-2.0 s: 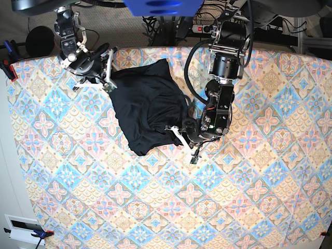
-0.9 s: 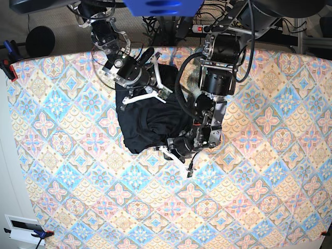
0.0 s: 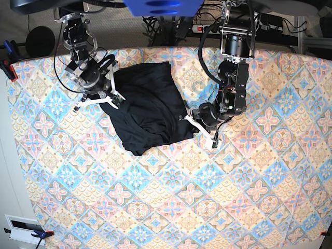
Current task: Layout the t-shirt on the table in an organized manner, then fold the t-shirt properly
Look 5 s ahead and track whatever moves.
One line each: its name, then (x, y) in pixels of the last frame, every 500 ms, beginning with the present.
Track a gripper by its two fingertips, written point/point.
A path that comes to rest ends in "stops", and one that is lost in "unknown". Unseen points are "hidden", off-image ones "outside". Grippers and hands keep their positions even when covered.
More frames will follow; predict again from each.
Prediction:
robot's right gripper: (91, 104)/(91, 104) (97, 84)/(97, 84) (67, 94)/(67, 94) (90, 102)/(90, 102) (118, 84)/(118, 84) (134, 80)/(132, 81) (136, 80)/(129, 87) (119, 94)/(112, 101) (120, 93)/(112, 100) (128, 91)/(121, 98) (125, 93)/(119, 100)

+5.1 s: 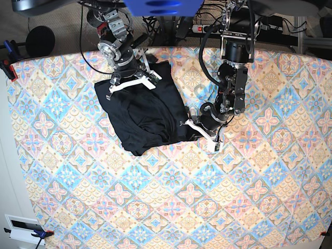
robot's left gripper: (194, 134)/(193, 134) (194, 134)/(193, 134) (194, 134)/(193, 134) (194, 134)/(193, 134) (194, 134)/(193, 134) (194, 134)/(193, 134) (194, 134)/(193, 134) (195, 133)/(194, 133) (193, 132)/(193, 132) (186, 125)/(186, 125) (185, 119)/(185, 119)
robot's right gripper: (124, 96)/(120, 100) (128, 93)/(127, 94) (149, 83)/(149, 83) (160, 74)/(157, 78) (162, 77)/(158, 86) (153, 87)/(150, 95) (137, 115)/(132, 122) (53, 153)/(53, 153) (75, 104)/(75, 104) (81, 97)/(81, 97) (82, 97)/(82, 97)

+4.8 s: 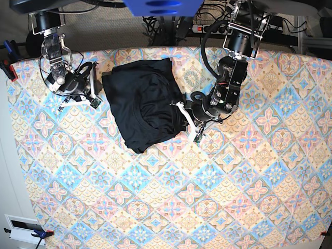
robot's left gripper: (183, 120)/(183, 120) (189, 118)/(189, 118) (202, 119)/(198, 118) (207, 109)/(205, 108) (194, 112)/(193, 112) (167, 124)/(167, 124) (148, 132)/(147, 132) (136, 135)/(136, 135) (137, 137)/(137, 137) (154, 155)/(146, 154) (179, 148)/(169, 148)
robot's right gripper: (81, 97)/(81, 97) (82, 97)/(82, 97) (82, 97)/(81, 97) (81, 97)/(81, 97) (87, 97)/(87, 97) (100, 97)/(100, 97) (120, 84)/(120, 84) (140, 79)/(140, 80) (154, 81)/(154, 81) (153, 83)/(153, 84) (151, 83)/(147, 88)

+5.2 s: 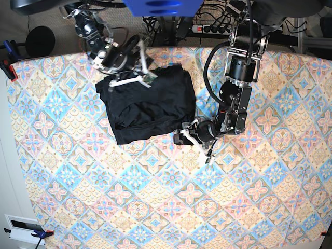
black t-shirt: (148, 104) (148, 104) (148, 104) (148, 104) (149, 104) (150, 106) (138, 111) (104, 114) (81, 112) (66, 109) (47, 104)
robot's left gripper: (181, 145)/(171, 145) (182, 142)/(173, 141) (192, 134)/(187, 134) (197, 126)/(197, 126) (205, 123)/(205, 123) (218, 123)/(218, 123) (235, 122)/(234, 123) (249, 123)/(246, 124) (250, 130)/(245, 131) (249, 122)/(244, 122) (249, 119)/(244, 120)
robot's right gripper: (133, 78)/(129, 82) (83, 75)/(79, 77) (97, 105)/(97, 105) (138, 110)/(138, 110) (147, 113)/(147, 113) (143, 114)/(143, 114) (111, 123)/(111, 123) (69, 120)/(69, 120) (64, 118)/(64, 118) (48, 115)/(48, 115) (30, 109)/(30, 109)

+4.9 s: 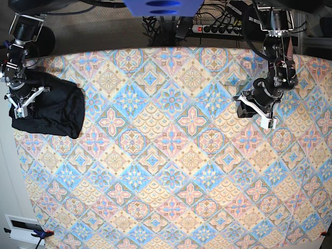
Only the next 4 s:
robot's left gripper: (249, 119)/(244, 120) (249, 119)/(244, 120) (248, 121)/(243, 121) (252, 85)/(246, 84) (188, 39)/(183, 36) (205, 20)/(200, 17) (238, 15)/(233, 14) (229, 17)/(224, 16) (215, 32)/(210, 31)
robot's right gripper: (28, 109)/(28, 109) (28, 113)/(28, 113) (6, 139)/(6, 139) (2, 66)/(2, 66) (20, 33)/(20, 33) (53, 22)/(53, 22) (94, 14)/(94, 14) (122, 24)/(122, 24) (117, 45)/(117, 45)

